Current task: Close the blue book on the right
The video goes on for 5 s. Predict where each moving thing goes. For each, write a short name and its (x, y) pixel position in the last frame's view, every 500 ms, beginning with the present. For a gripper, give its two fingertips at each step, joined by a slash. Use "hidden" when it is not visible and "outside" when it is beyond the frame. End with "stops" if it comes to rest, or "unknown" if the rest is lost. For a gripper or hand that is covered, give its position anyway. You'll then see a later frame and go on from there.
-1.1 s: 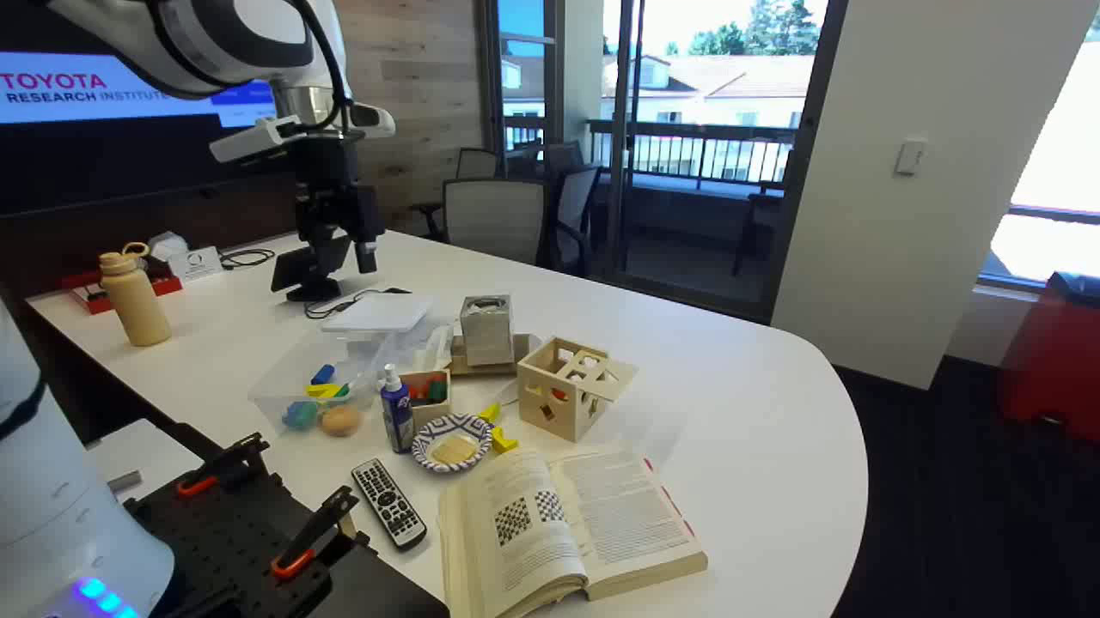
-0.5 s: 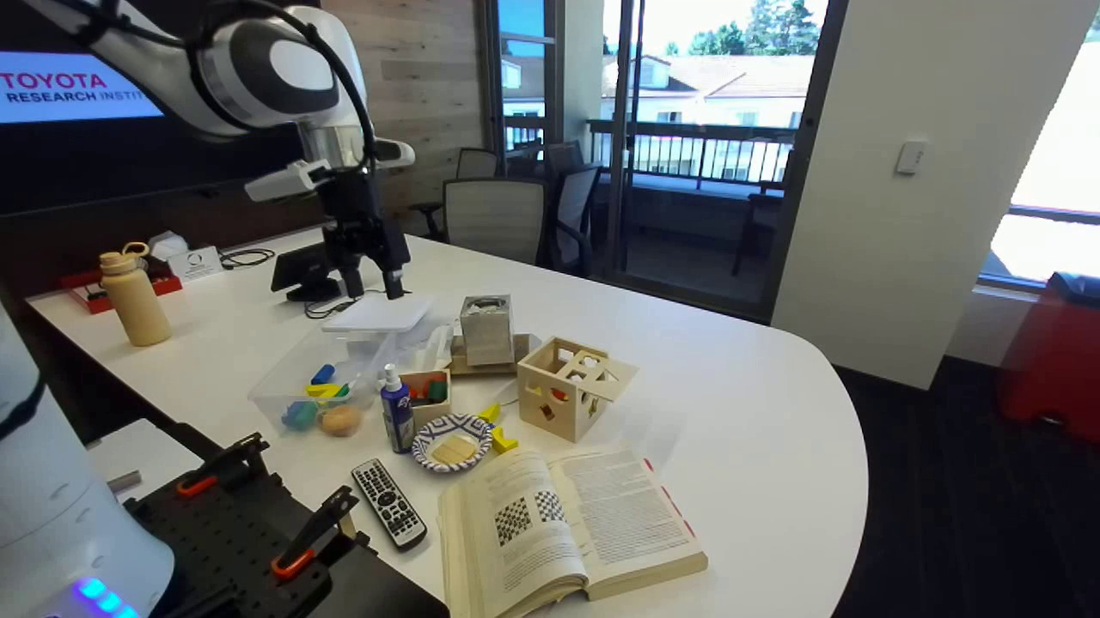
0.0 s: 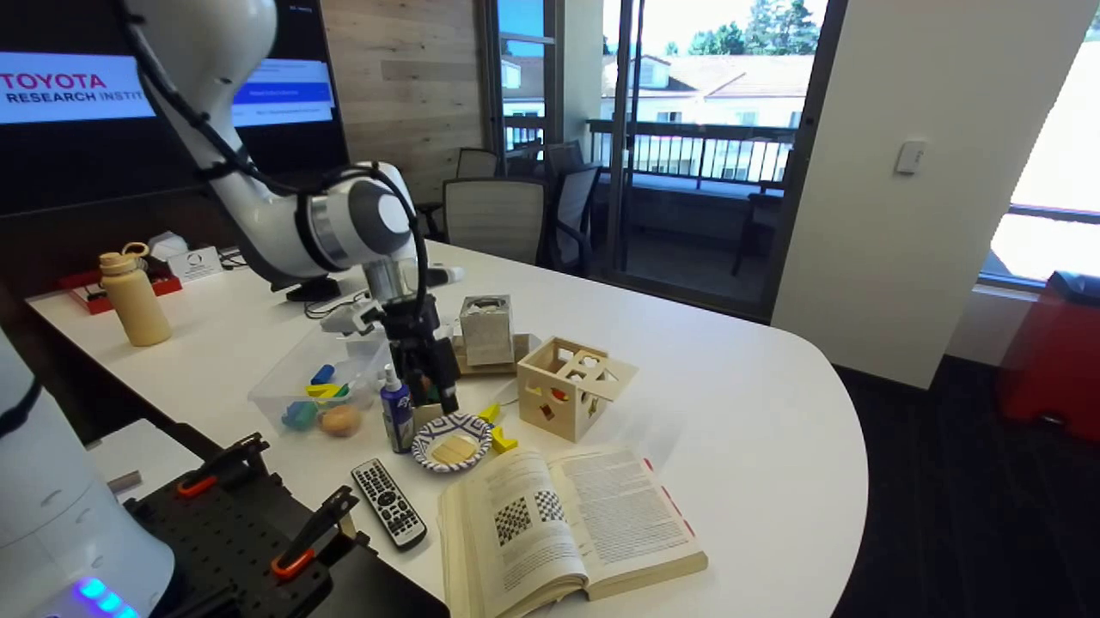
blue textbook: (567, 530) (567, 530) (568, 530) (569, 530) (571, 529) (574, 527) (579, 524) (585, 522) (588, 518) (599, 516) (613, 515)
gripper: (452, 409)/(423, 403) (454, 488)/(435, 475) (446, 520)/(431, 504) (445, 532)/(433, 516) (454, 530)/(444, 515) (466, 526)/(456, 513) (483, 519)/(473, 508) (495, 503)/(485, 495) (506, 491)/(496, 484) (531, 465)/(522, 461) (553, 440)/(543, 438)

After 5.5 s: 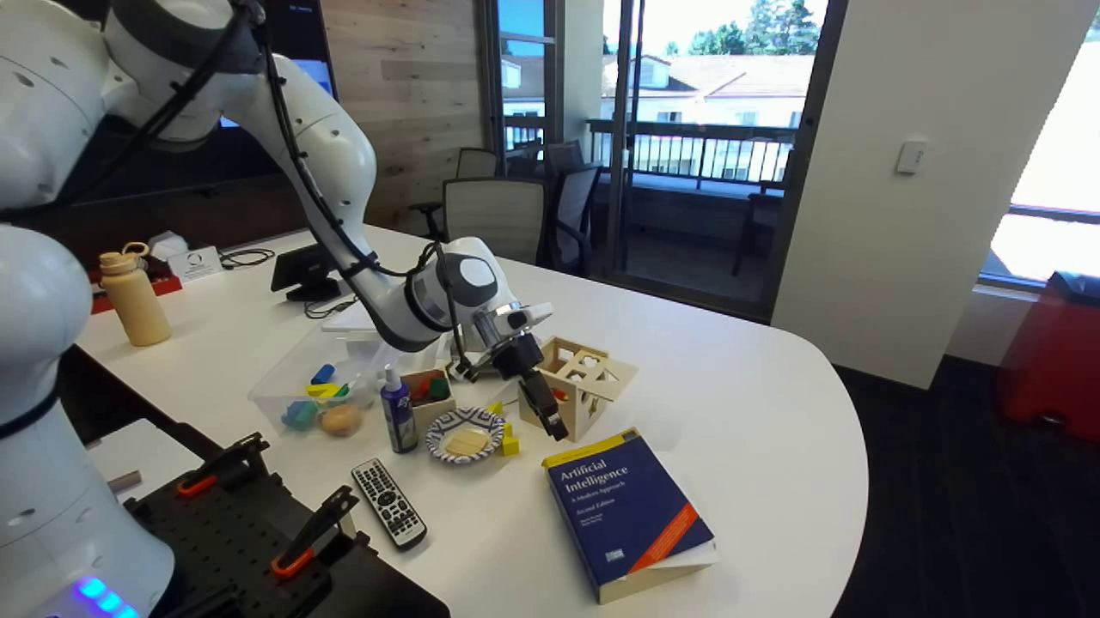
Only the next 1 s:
gripper: (564, 434)/(555, 430) (563, 433)/(554, 420) (561, 384)/(549, 362)

